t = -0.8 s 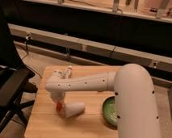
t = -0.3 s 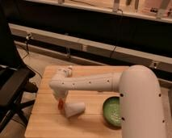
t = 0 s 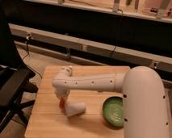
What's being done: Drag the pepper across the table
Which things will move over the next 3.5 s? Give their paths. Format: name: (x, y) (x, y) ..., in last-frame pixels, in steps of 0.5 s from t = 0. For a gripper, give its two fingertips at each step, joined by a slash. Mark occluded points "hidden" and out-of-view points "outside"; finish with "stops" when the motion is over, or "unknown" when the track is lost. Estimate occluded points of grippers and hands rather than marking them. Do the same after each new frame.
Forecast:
red pepper: (62, 103) (64, 101) (65, 99) (67, 98) (68, 97) (69, 97) (70, 98) (71, 98)
white paper cup: (75, 109) (76, 109) (77, 109) (78, 109) (78, 109) (79, 109) (79, 109) (80, 110)
robot's right gripper: (63, 99)/(62, 99) (66, 97)/(65, 97) (67, 96)/(66, 95) (69, 95)/(67, 95) (70, 94)/(69, 94) (71, 95)/(70, 94) (72, 95)/(71, 94) (73, 95)/(72, 95)

